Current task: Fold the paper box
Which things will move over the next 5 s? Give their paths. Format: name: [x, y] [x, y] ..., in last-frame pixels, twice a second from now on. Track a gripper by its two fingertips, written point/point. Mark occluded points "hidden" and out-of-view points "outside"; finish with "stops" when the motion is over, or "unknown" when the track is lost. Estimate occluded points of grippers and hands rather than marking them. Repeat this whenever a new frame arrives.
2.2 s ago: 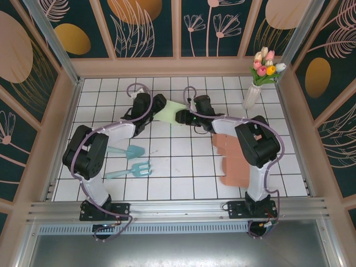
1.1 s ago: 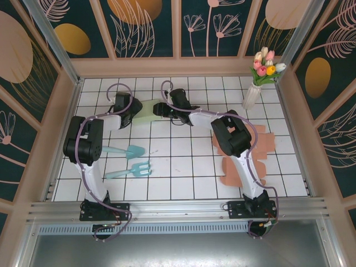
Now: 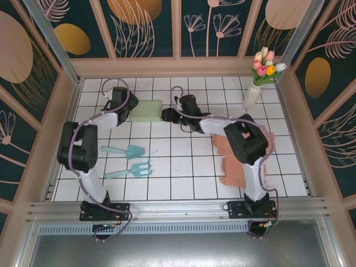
salmon pink paper box blank: [243, 152] [243, 152] [243, 152] [243, 152] [243, 152] [217, 142] [190, 147] [184, 148] stops
robot's left gripper: [123, 107]/[132, 99] [153, 125]/[164, 121] [202, 133]/[212, 133] [209, 135]/[218, 135] [215, 135]/[218, 135] [196, 125]/[196, 125] [163, 131]/[163, 132] [157, 128]/[157, 128] [156, 128]/[157, 128] [156, 128]/[157, 128] [151, 125]/[157, 128]
robot's right gripper: [163, 114]/[171, 115] [203, 129]/[215, 131] [230, 137]/[244, 142] [229, 139]/[243, 144] [229, 139]/[243, 144] [223, 141]/[236, 143] [194, 117]/[206, 108] [194, 120]/[196, 107] [196, 125]/[196, 116] [198, 125]/[198, 120] [199, 122]/[199, 122]

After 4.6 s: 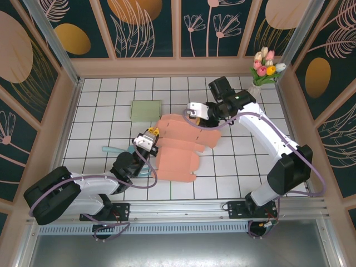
salmon pink paper box blank: [182, 146] [185, 146] [186, 146] [186, 147] [187, 148] [187, 148] [188, 148] [188, 146] [189, 144] stops
robot's left gripper: [156, 128]/[157, 128] [143, 122]/[154, 125] [158, 122]/[165, 124] [156, 126]/[162, 125] [155, 123]/[160, 122] [155, 121]/[160, 120] [168, 123]/[172, 123] [168, 122]/[173, 122] [166, 126]/[171, 126] [159, 129]/[162, 128] [164, 133]/[166, 132]
robot's right gripper: [198, 124]/[198, 121] [200, 123]/[200, 122] [200, 123]/[200, 123] [201, 126]/[201, 126] [200, 129]/[200, 128] [200, 126]/[200, 126] [199, 125]/[199, 125] [201, 125]/[201, 125] [202, 123]/[202, 123] stops

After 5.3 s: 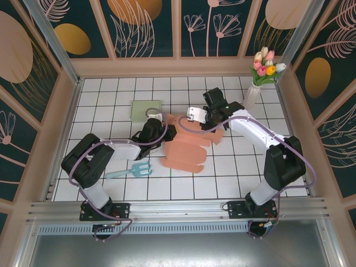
salmon pink paper box blank: [189, 142] [192, 147] [197, 149] [196, 145] [196, 145] [196, 145] [195, 146] stops
robot's left gripper: [172, 129]/[175, 128] [153, 135]/[157, 135] [149, 138]/[153, 138] [159, 134]/[165, 135] [162, 135]/[168, 137] [164, 135]/[170, 137] [158, 137]/[166, 140] [159, 139]/[166, 142] [162, 136]/[169, 139] [157, 133]/[165, 135] [164, 135]/[171, 138]

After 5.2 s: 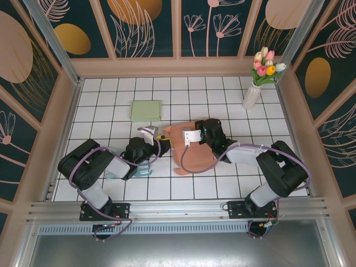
robot's left gripper: [164, 137]/[171, 139] [153, 135]/[161, 137] [159, 140]/[165, 143] [162, 138]/[168, 140] [164, 139]/[170, 141] [169, 139]/[175, 141] [169, 138]/[175, 140] [168, 138]/[175, 140] [168, 138]/[175, 140] [168, 136]/[175, 137] [166, 133]/[171, 133]
robot's right gripper: [196, 123]/[196, 123] [196, 124]/[196, 123] [196, 124]/[196, 123] [196, 124]/[196, 123] [196, 124]/[196, 124] [196, 124]/[196, 124] [195, 126]/[195, 126] [195, 128]/[195, 128] [195, 131]/[195, 131] stops

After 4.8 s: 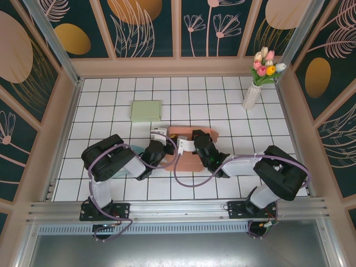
robot's left gripper: [168, 133]/[174, 135] [162, 132]/[168, 132] [163, 138]/[171, 140] [166, 136]/[173, 139] [163, 135]/[168, 136] [162, 131]/[163, 131] [155, 136]/[163, 138] [156, 135]/[164, 137] [166, 130]/[168, 130] [165, 129]/[167, 129] [157, 136]/[163, 137]

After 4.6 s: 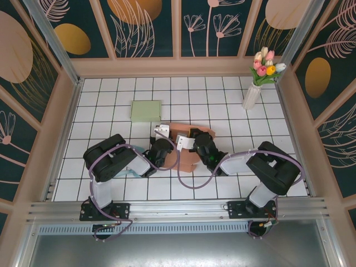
robot's left gripper: [164, 129]/[167, 129] [157, 136]/[163, 137] [162, 131]/[163, 132] [161, 133]/[162, 133] [161, 134]/[162, 134] [166, 135]/[167, 135] stops
robot's right gripper: [191, 130]/[191, 130] [189, 132]/[189, 132] [189, 132]/[189, 132] [187, 136]/[188, 131] [196, 128]/[204, 121] [194, 119]/[204, 118] [193, 124]/[202, 125] [187, 127]/[195, 130] [183, 125]/[189, 127] [194, 130]/[203, 132] [198, 135]/[208, 137]

